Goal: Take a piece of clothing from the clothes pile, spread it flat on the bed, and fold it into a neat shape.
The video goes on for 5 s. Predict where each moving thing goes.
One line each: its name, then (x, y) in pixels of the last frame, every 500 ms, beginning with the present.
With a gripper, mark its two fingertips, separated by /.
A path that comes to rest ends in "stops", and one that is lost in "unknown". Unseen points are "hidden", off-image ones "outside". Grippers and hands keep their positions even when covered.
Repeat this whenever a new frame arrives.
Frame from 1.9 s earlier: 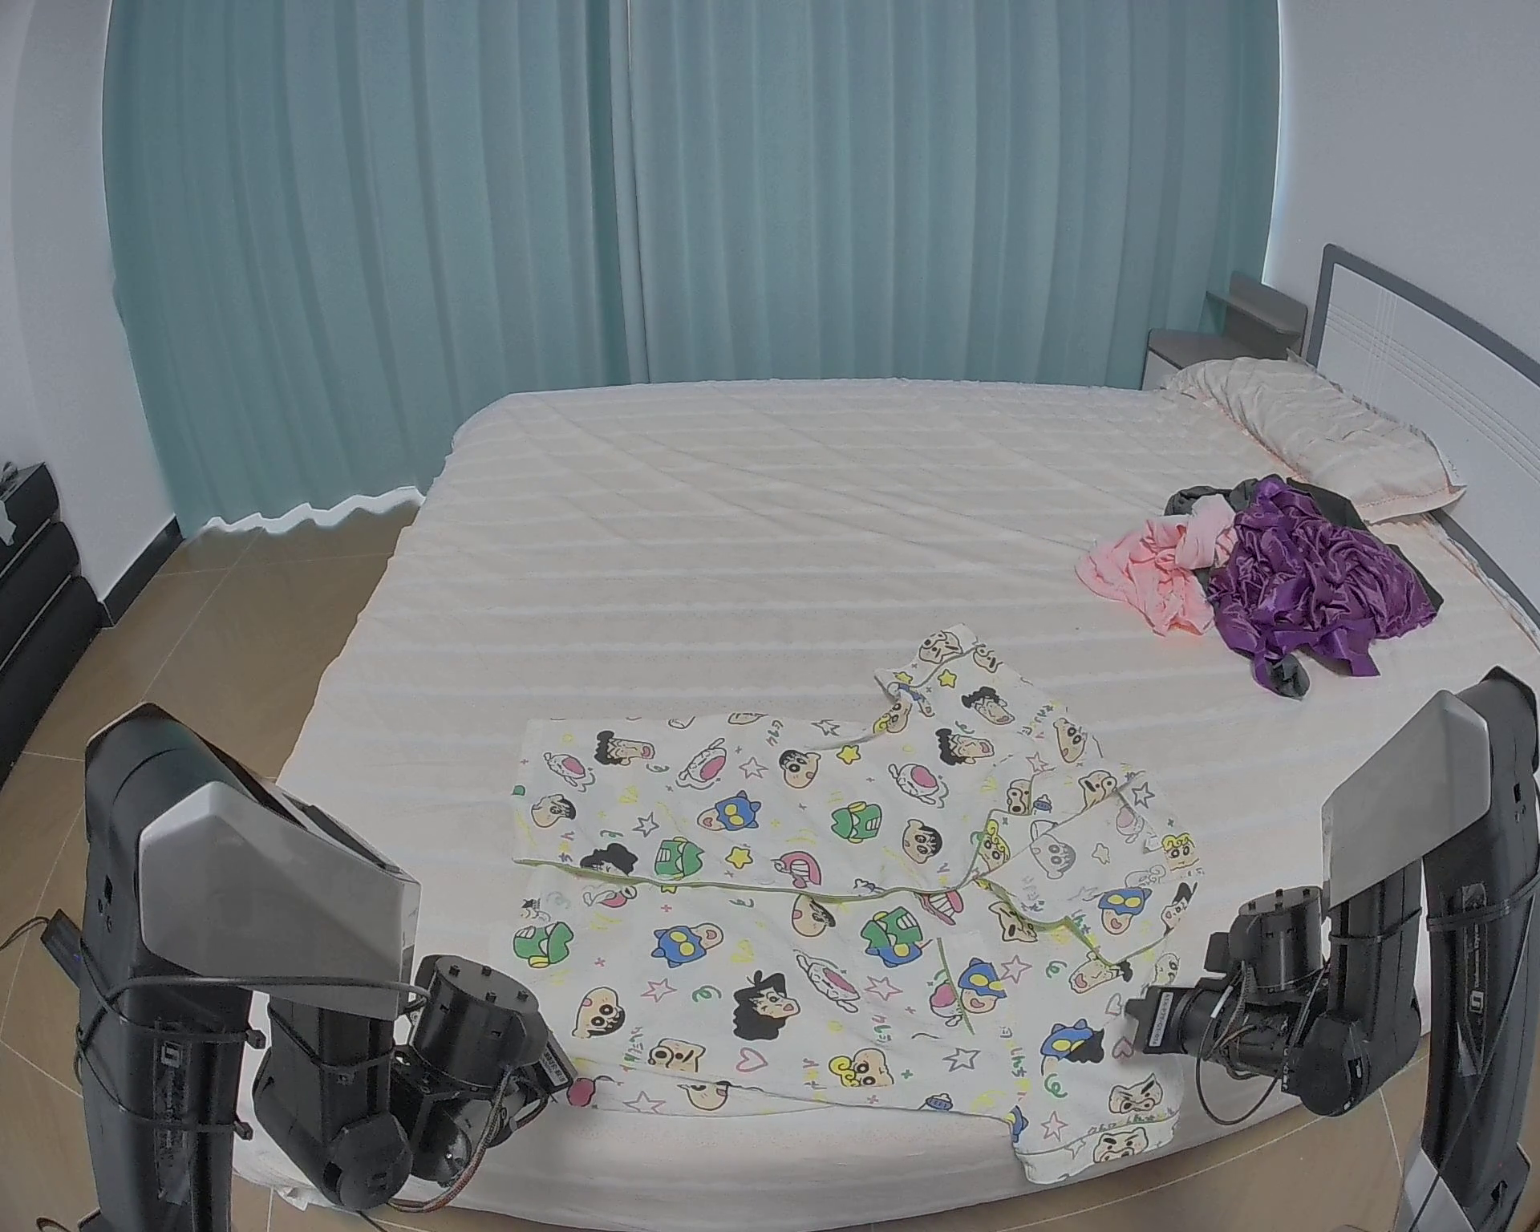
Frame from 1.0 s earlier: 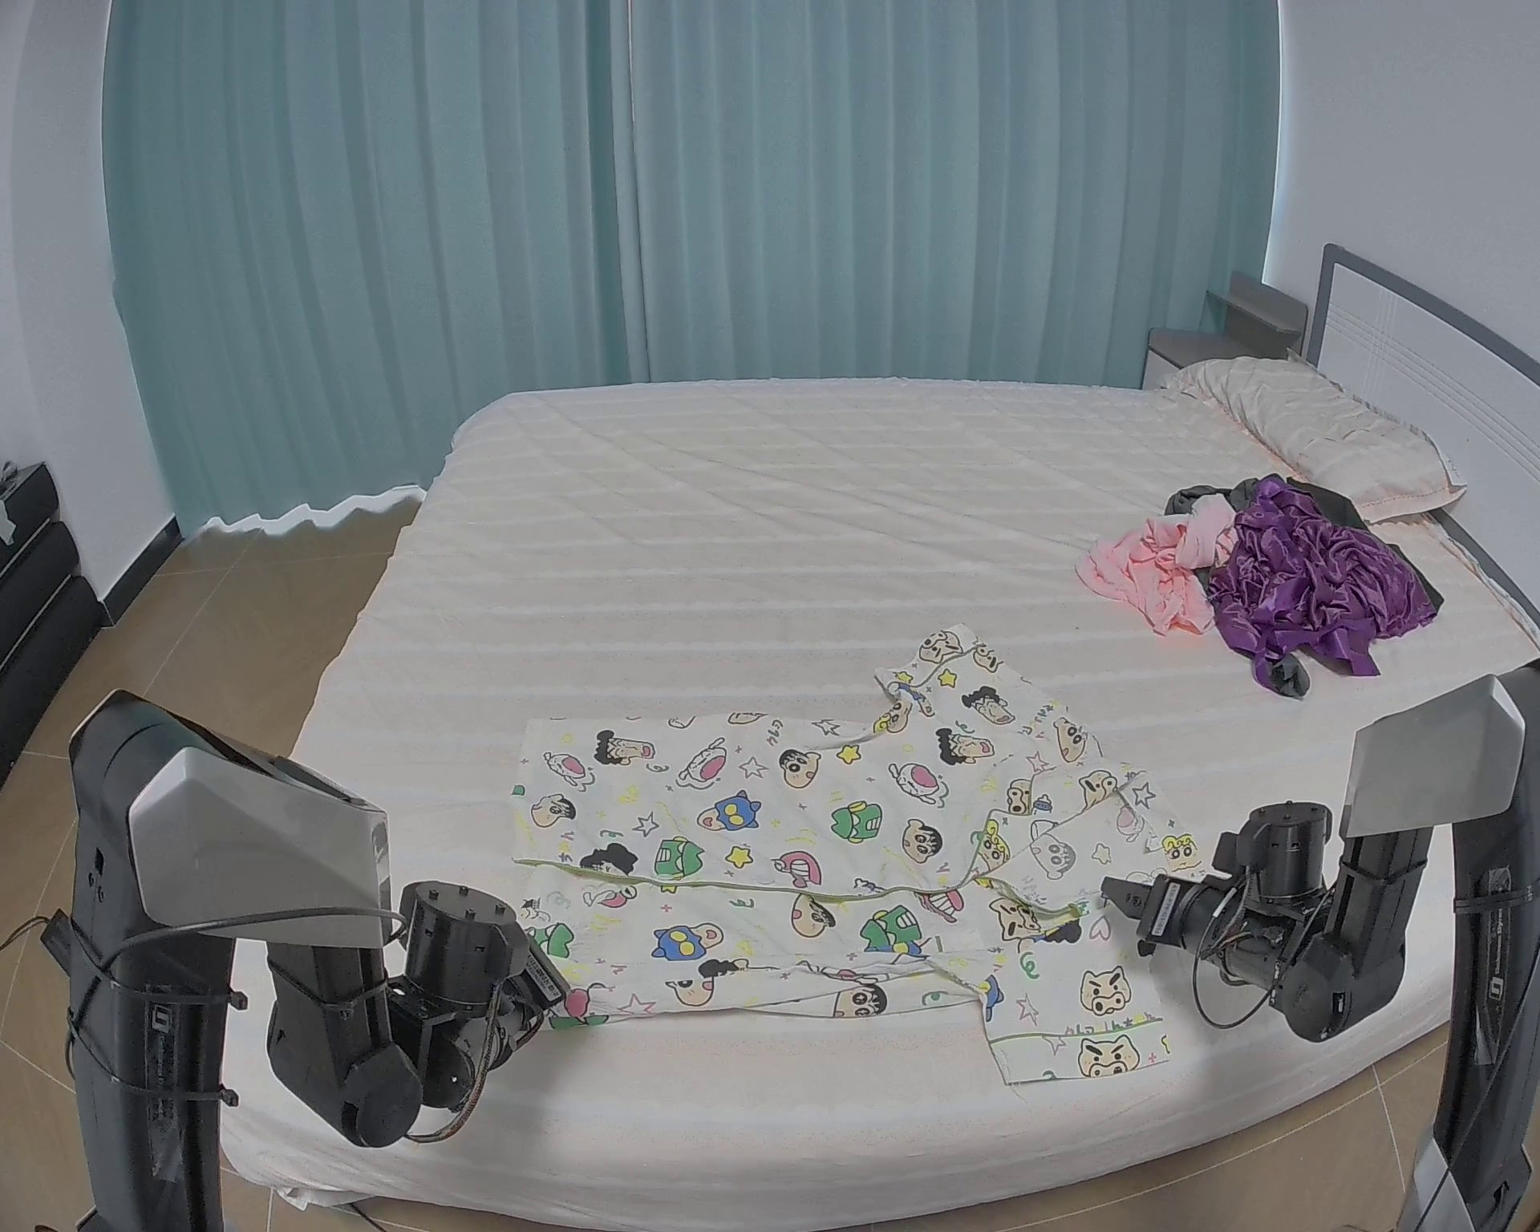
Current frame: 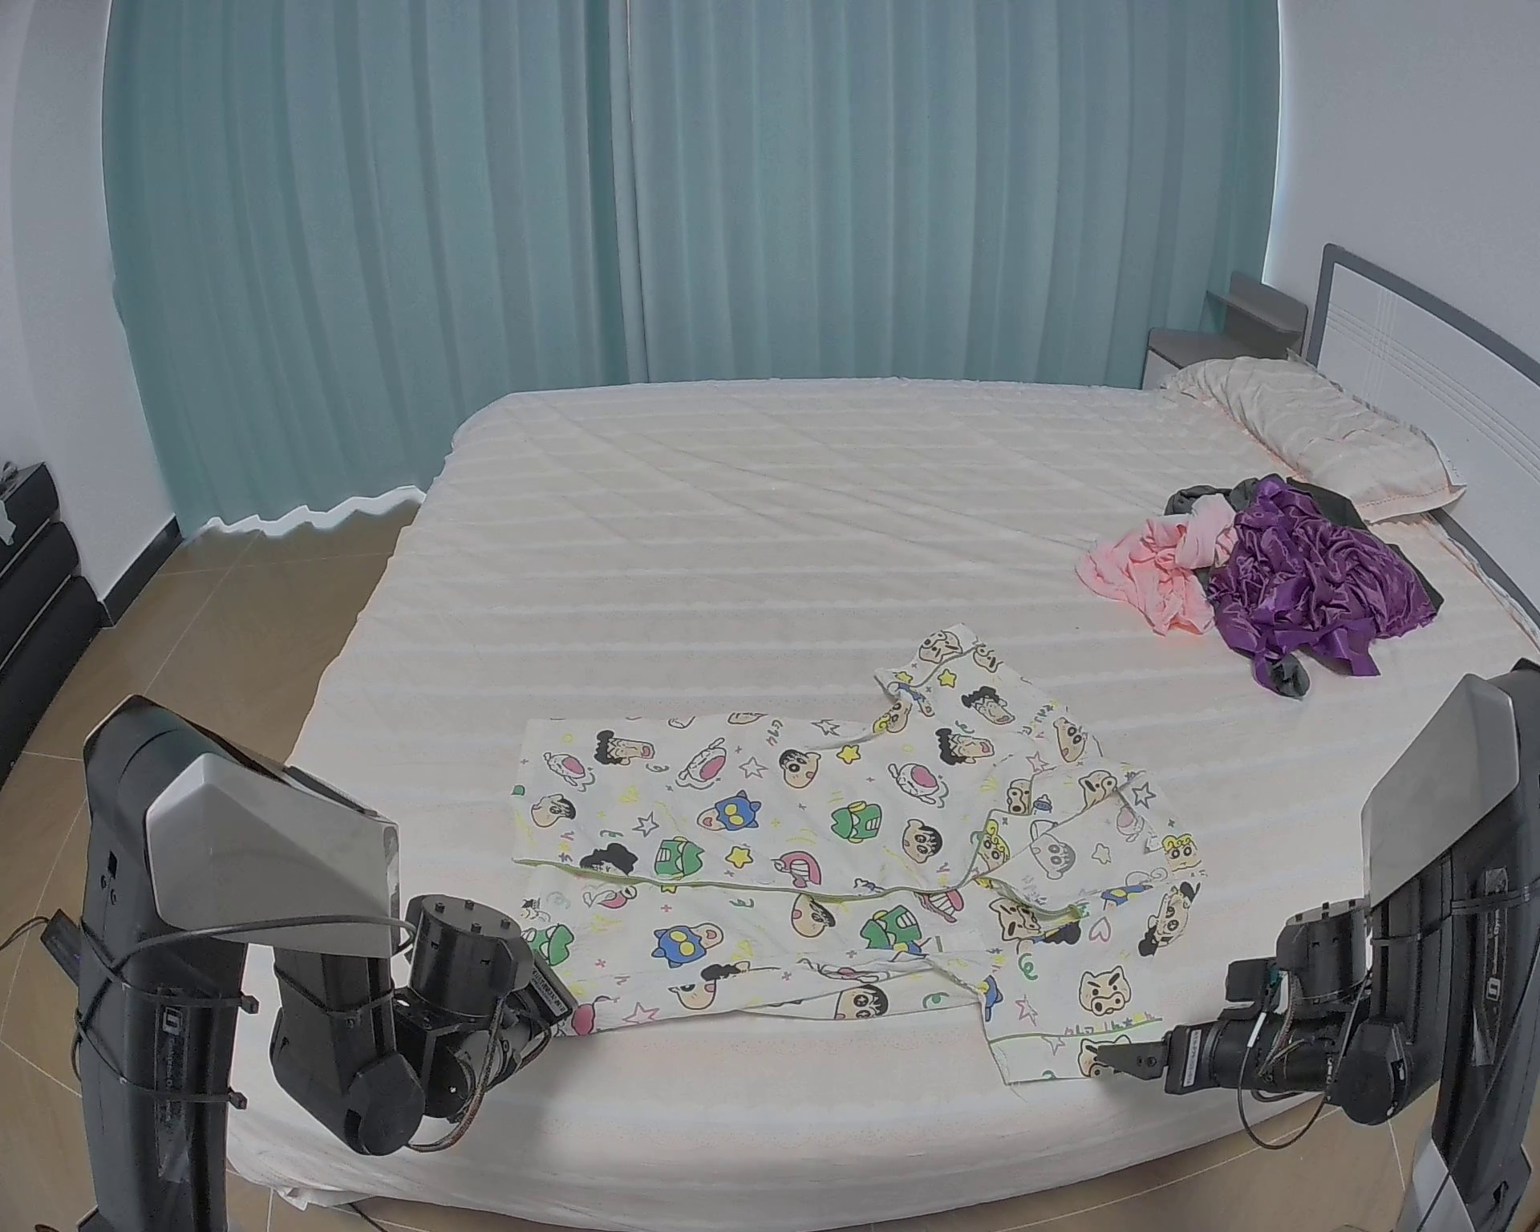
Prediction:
white cartoon-print pajama shirt: (876, 861) (876, 861) (876, 875) (876, 888) (870, 911) (863, 937) (856, 962) (850, 967) (851, 967) (854, 956) (850, 925)
robot's left gripper: (532, 982)/(536, 980) (532, 983)/(536, 980) (524, 985)/(528, 982) (511, 1003)/(516, 1001) (485, 1073)/(491, 1072) (471, 1128)/(477, 1130) (463, 1159)/(469, 1161) (456, 1150)/(462, 1151) (457, 1129)/(463, 1129) (487, 1064)/(493, 1063) (489, 978)/(494, 975)
robot's right gripper: (1103, 1051)/(1185, 1038) (1079, 1051)/(1150, 1037) (1138, 1042)/(1143, 1041) (1181, 1077)/(1185, 1076) (1214, 1112)/(1218, 1111) (1218, 1141)/(1223, 1140) (1231, 1165)/(1236, 1163) (1231, 1159)/(1235, 1157) (1226, 1145)/(1231, 1143) (1214, 1091)/(1219, 1089) (1184, 989)/(1188, 989)

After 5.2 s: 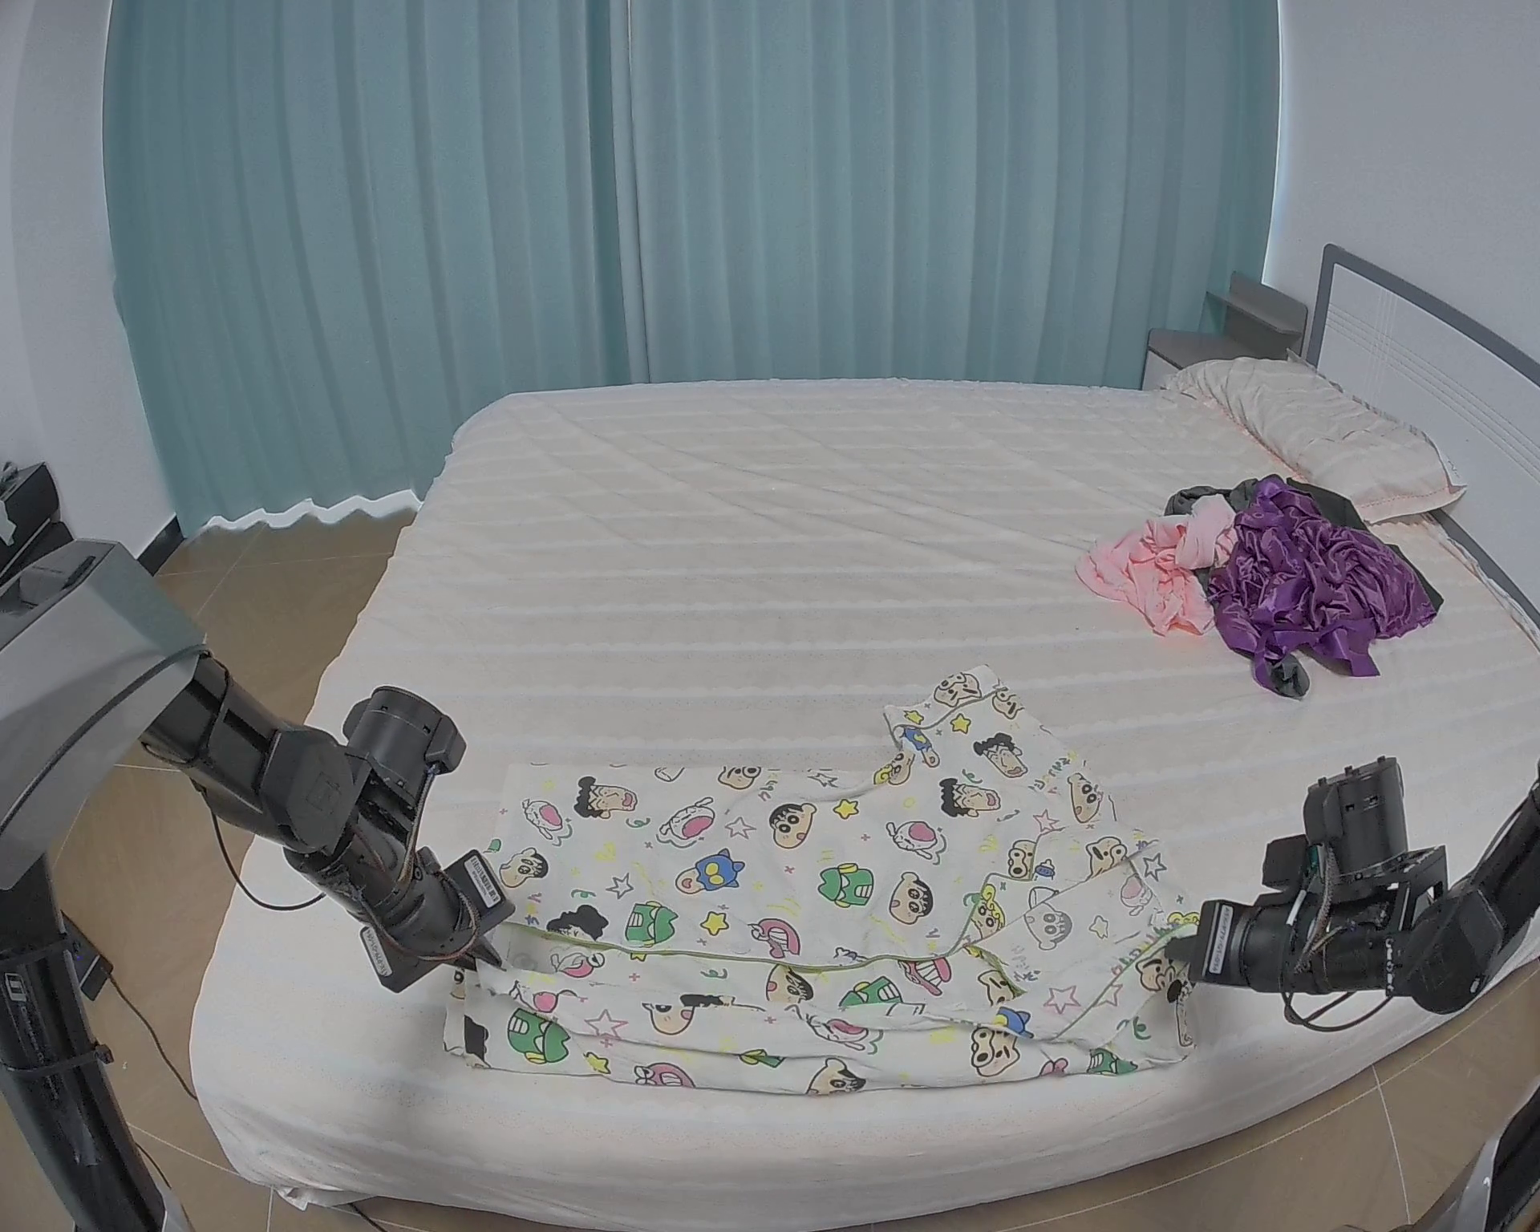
robot's left gripper: (491, 966)/(496, 962) (503, 920)/(507, 917) (503, 910)/(516, 900) (464, 949)/(535, 865) (454, 948)/(507, 845) stops
robot's right gripper: (1169, 951)/(1174, 951) (1148, 906)/(1153, 908) (1130, 883)/(1141, 890) (1113, 849)/(1178, 916) (1085, 884)/(1146, 958) (1056, 867)/(1125, 928) (1088, 883)/(1102, 895) (1108, 885)/(1112, 888) (1121, 912)/(1125, 915) (1122, 966)/(1127, 969) (1124, 1001)/(1129, 1003)

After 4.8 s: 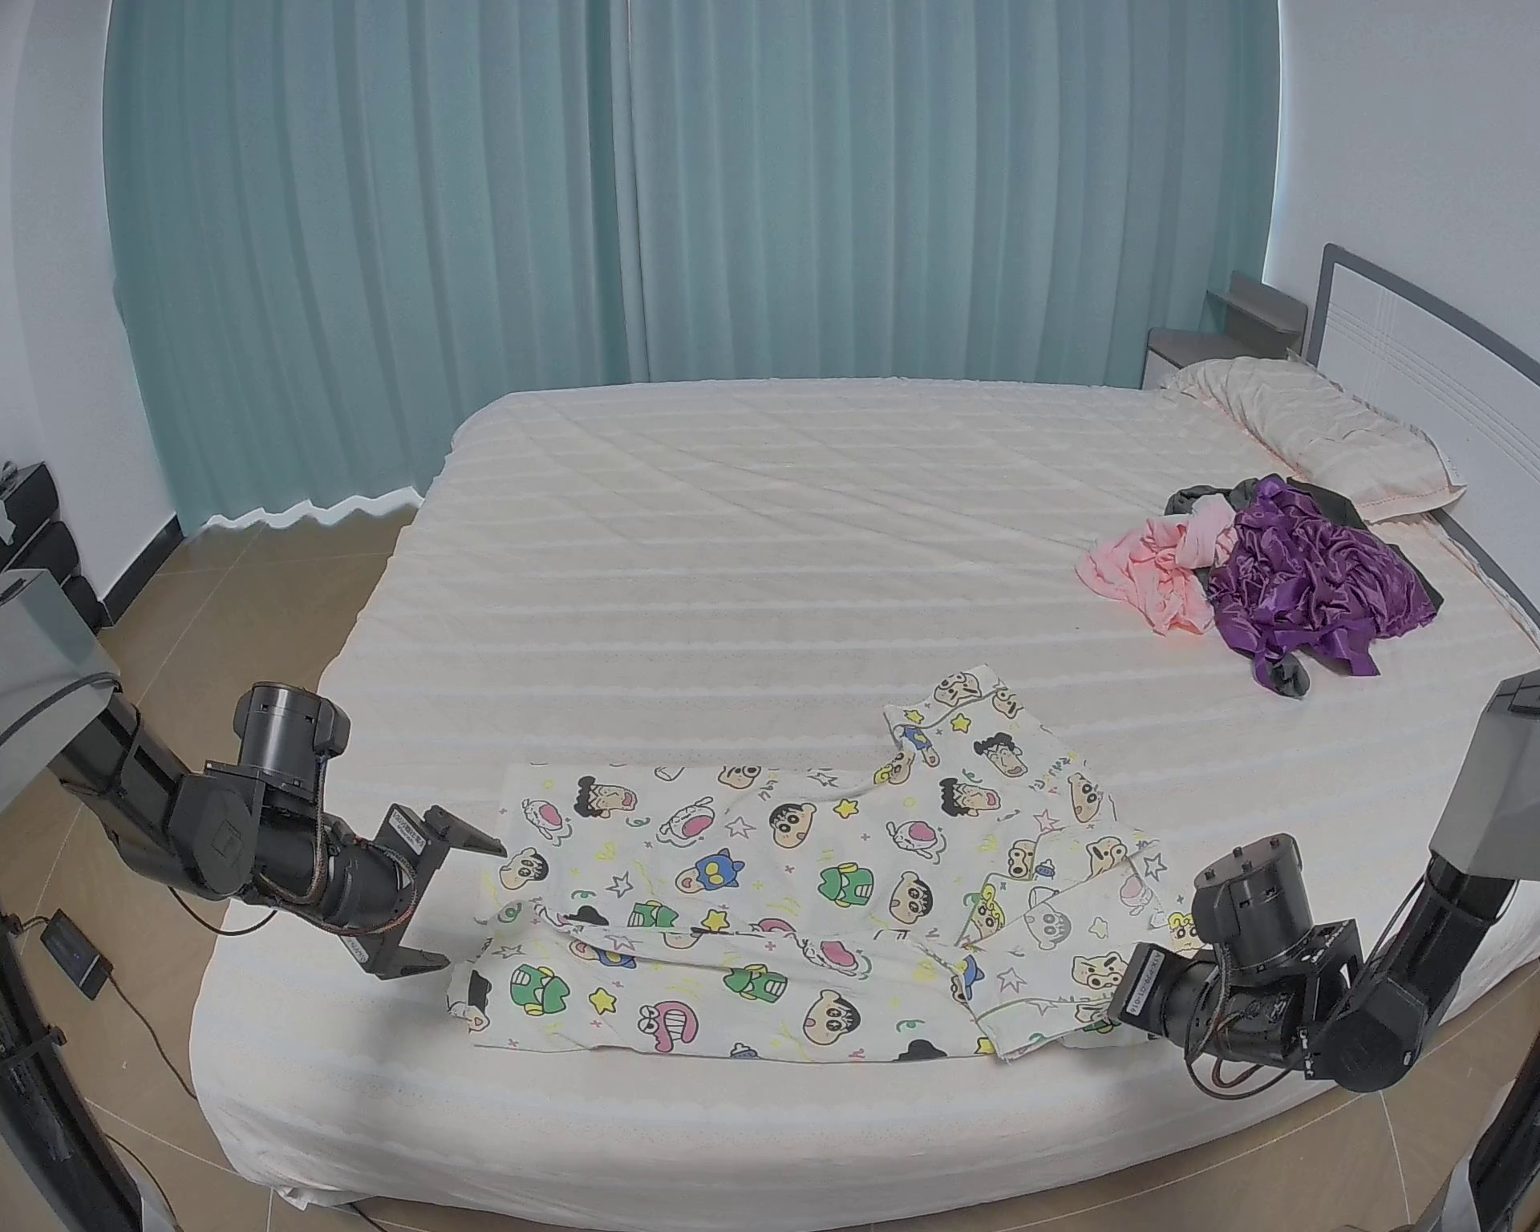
robot's left gripper: (448, 957)/(502, 855) (449, 957)/(502, 854) (452, 958)/(507, 857) (453, 960)/(509, 859) (452, 963)/(509, 862) (455, 965)/(512, 865) (455, 965)/(512, 865) (455, 965)/(512, 865) (454, 965)/(512, 865) (455, 968)/(514, 870) (487, 954)/(561, 868)
robot's right gripper: (1122, 989)/(1126, 990) (1085, 998)/(1166, 1027) (1051, 978)/(1148, 1012) (1062, 940)/(1152, 975) (1100, 938)/(1181, 951) (1078, 961)/(1150, 959) (1090, 961)/(1127, 961) (1128, 920)/(1131, 920) (1129, 880)/(1132, 880) (1107, 879)/(1160, 886) (1159, 838)/(1224, 882)

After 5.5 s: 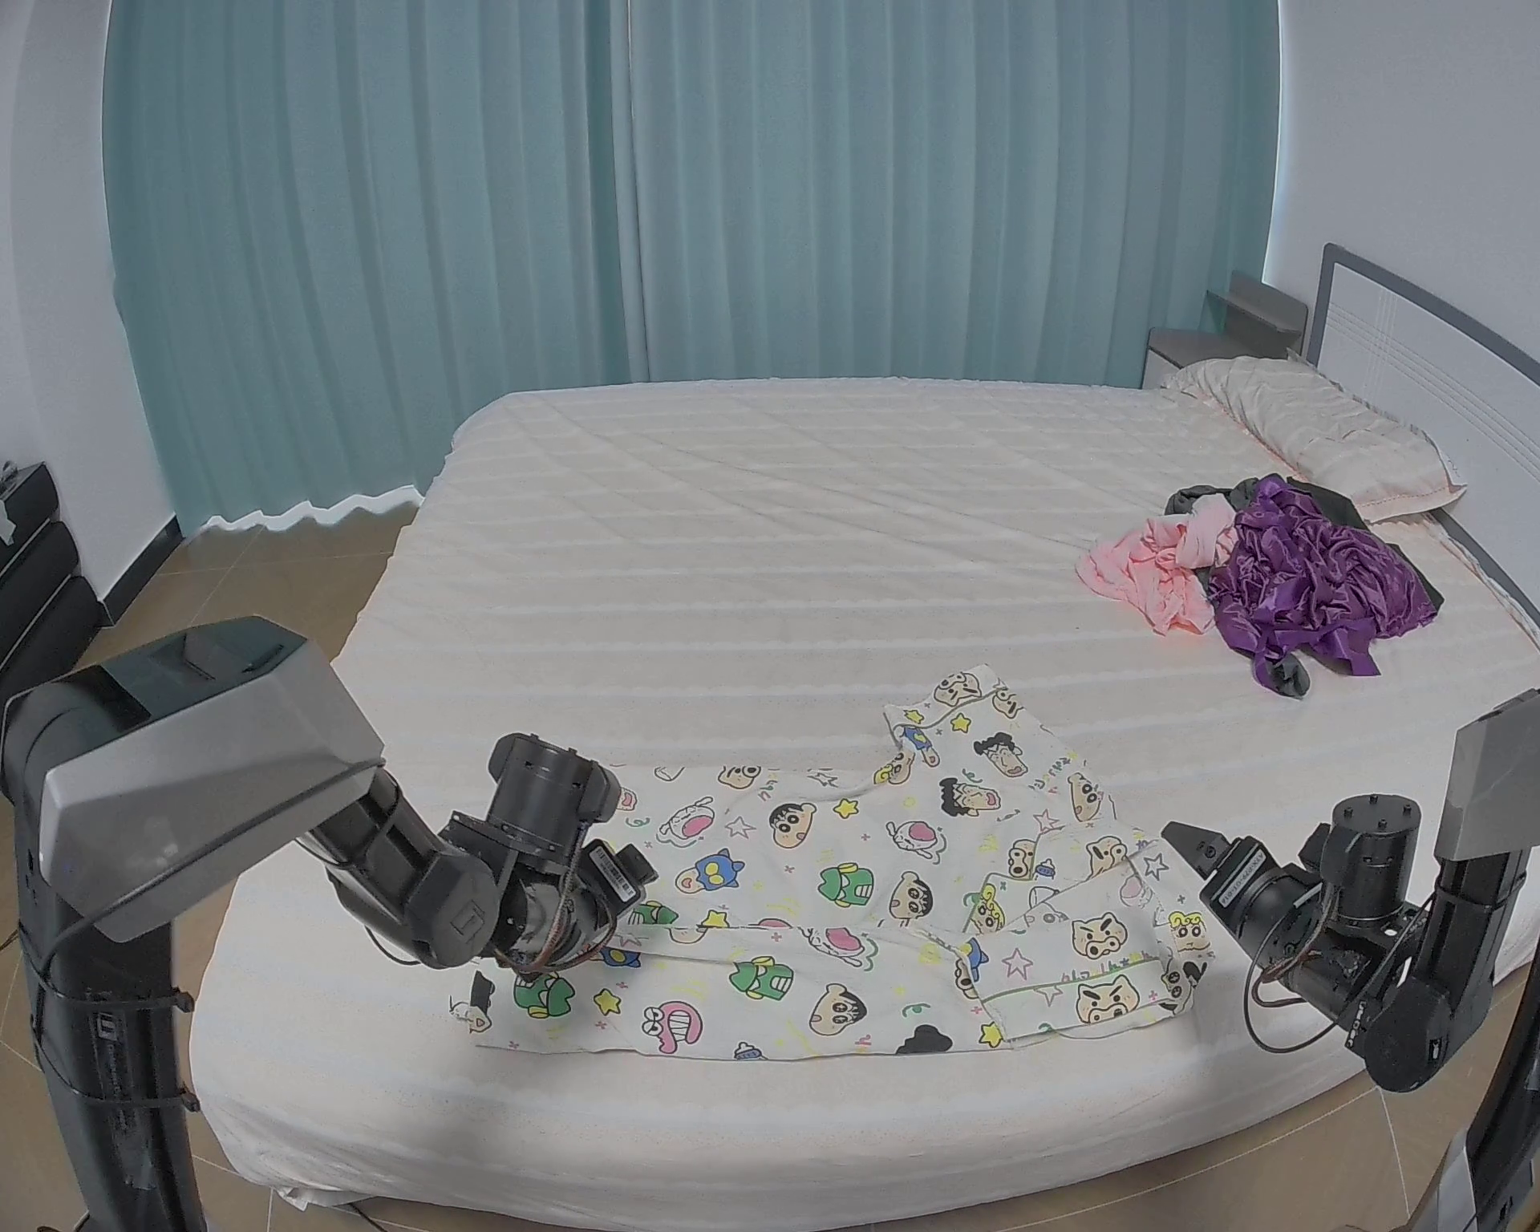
robot's left gripper: (556, 945)/(645, 875) (575, 892)/(662, 828) (522, 847)/(594, 776) (482, 881)/(560, 825) (455, 914)/(535, 881) (486, 949)/(569, 931) (482, 946)/(566, 930) (504, 961)/(510, 960) (485, 1008)/(490, 1008) (469, 1011)/(478, 1010) (430, 1000)/(526, 983)
robot's right gripper: (1171, 831)/(1227, 897) (1181, 827)/(1235, 894) (1180, 832)/(1235, 899) (1177, 840)/(1232, 907) (1171, 851)/(1228, 915) (1160, 863)/(1219, 926) stops

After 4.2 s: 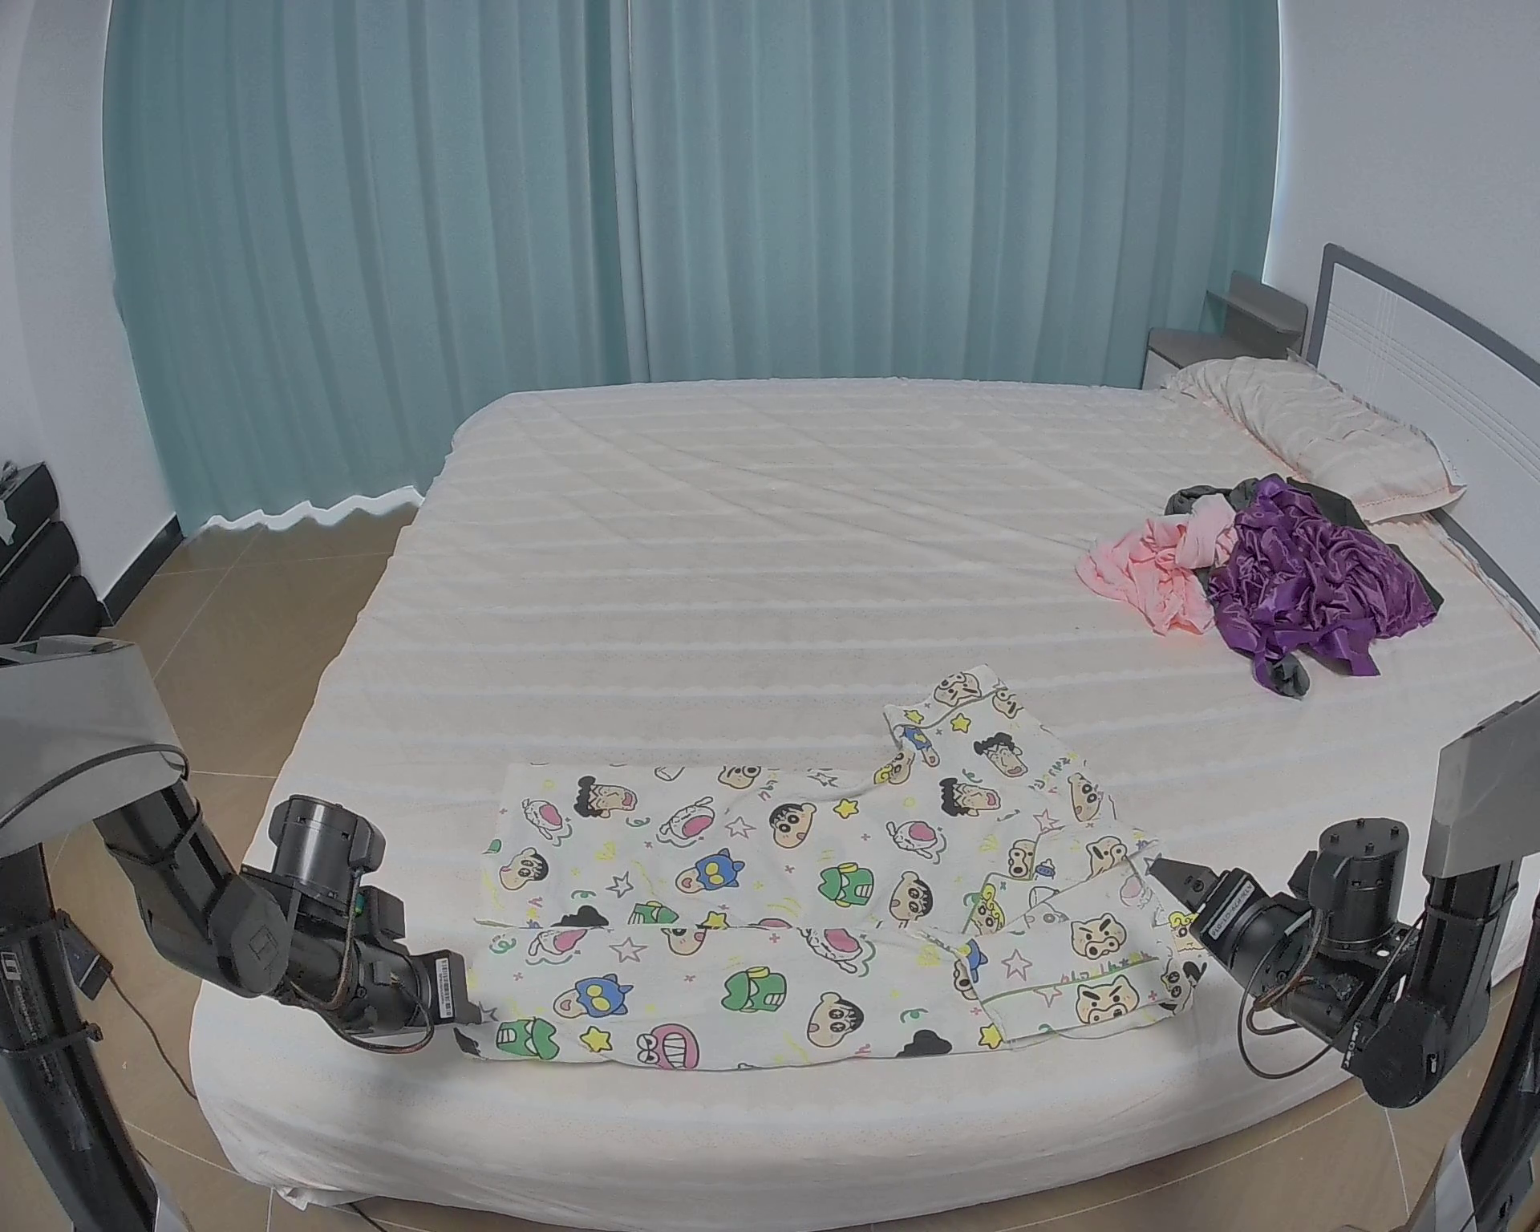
robot's left gripper: (474, 1016)/(478, 1015) (437, 1032)/(511, 1024) (447, 954)/(539, 931) (483, 956)/(574, 938) (526, 953)/(530, 953) (520, 935)/(524, 934) (519, 936)/(523, 934) (514, 922)/(518, 921) (494, 913)/(498, 912) (466, 932)/(471, 930) (454, 999)/(459, 997)
robot's right gripper: (1158, 867)/(1217, 930) (1157, 871)/(1217, 933) (1155, 873)/(1215, 935) (1153, 877)/(1213, 938) (1141, 875)/(1209, 918) (1097, 913)/(1165, 925) (1068, 913)/(1128, 921) (1108, 902)/(1111, 902) (1131, 899)/(1133, 899) (1150, 889)/(1153, 889) (1155, 886)/(1157, 886)

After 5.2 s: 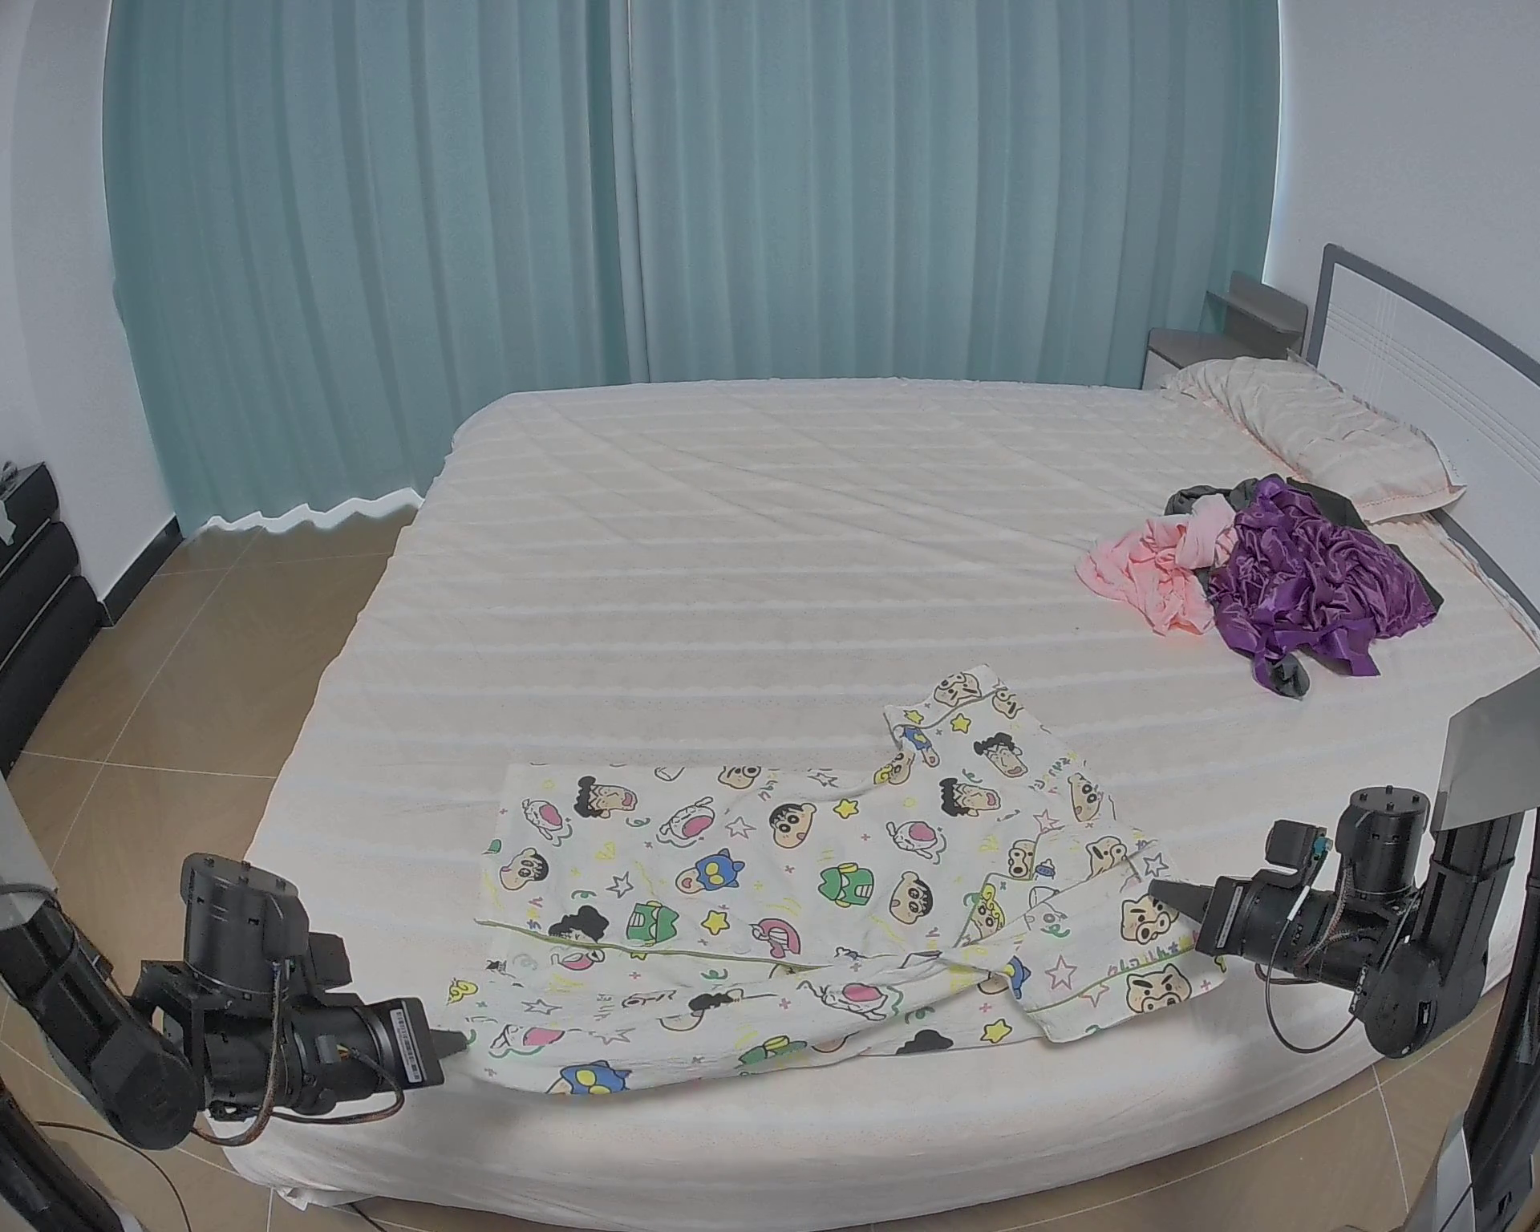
white cartoon-print pajama shirt: (837, 902) (837, 902) (835, 898) (835, 898) (835, 898) (835, 898) (835, 898) (837, 943) (839, 971) (841, 999) (835, 1011)
robot's left gripper: (456, 1039)/(460, 1038) (457, 1032)/(462, 1031) (466, 940)/(470, 938) (470, 912)/(474, 909) (484, 903)/(488, 901) (485, 899)/(489, 897) (465, 858)/(468, 854) (462, 849)/(465, 845) (465, 840)/(468, 836) (485, 864)/(488, 860) (502, 876)/(505, 872)
robot's right gripper: (1155, 885)/(1158, 885) (1154, 884)/(1157, 884) (1151, 873)/(1154, 874) (1134, 867)/(1137, 868) (1117, 871)/(1120, 872) (1095, 857)/(1163, 870) (1162, 809)/(1231, 852) (1157, 817)/(1227, 862) stops

